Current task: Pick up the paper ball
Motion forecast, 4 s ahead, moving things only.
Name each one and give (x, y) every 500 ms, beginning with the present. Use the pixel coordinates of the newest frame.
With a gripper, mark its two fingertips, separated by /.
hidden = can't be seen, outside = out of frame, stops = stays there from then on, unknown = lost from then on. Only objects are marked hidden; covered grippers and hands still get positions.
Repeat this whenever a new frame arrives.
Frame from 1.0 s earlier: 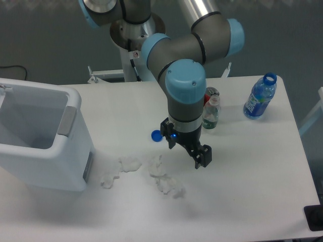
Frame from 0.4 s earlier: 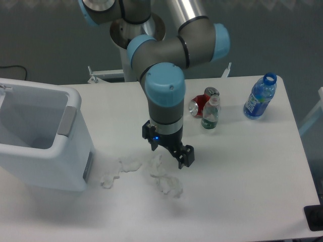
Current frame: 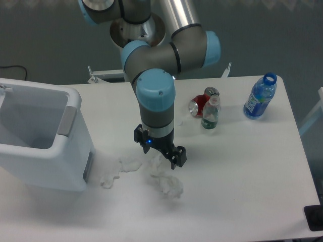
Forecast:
gripper: (172, 165)/(147, 151) (177, 187)/(151, 174) (193, 194)/(167, 182) (194, 204)/(169, 192) (190, 202)/(168, 188) (188, 197)/(172, 186) (179, 191)/(179, 191) (182, 191)/(182, 191) (185, 183)/(185, 183)

